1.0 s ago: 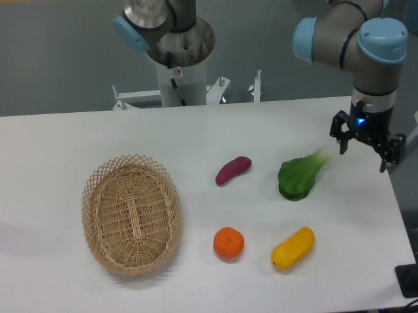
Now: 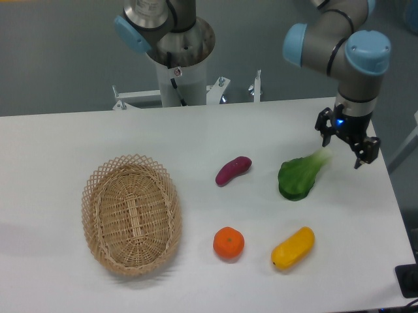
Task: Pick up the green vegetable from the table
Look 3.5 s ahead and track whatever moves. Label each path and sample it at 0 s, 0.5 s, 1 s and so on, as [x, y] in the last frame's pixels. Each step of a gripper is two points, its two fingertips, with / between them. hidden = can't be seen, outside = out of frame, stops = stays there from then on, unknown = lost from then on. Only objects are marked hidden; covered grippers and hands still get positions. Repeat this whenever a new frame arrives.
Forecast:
green leafy bok choy: [302, 175] [302, 175] [302, 175] [306, 177] [311, 181] [310, 189] [276, 201] [251, 206]
gripper: [356, 164]/[326, 145] [340, 152]/[318, 128] [332, 160]/[311, 137] [326, 159]/[310, 143] [330, 158]/[323, 152] [334, 168]/[326, 163] [294, 180]/[284, 176] [270, 185]/[261, 181]

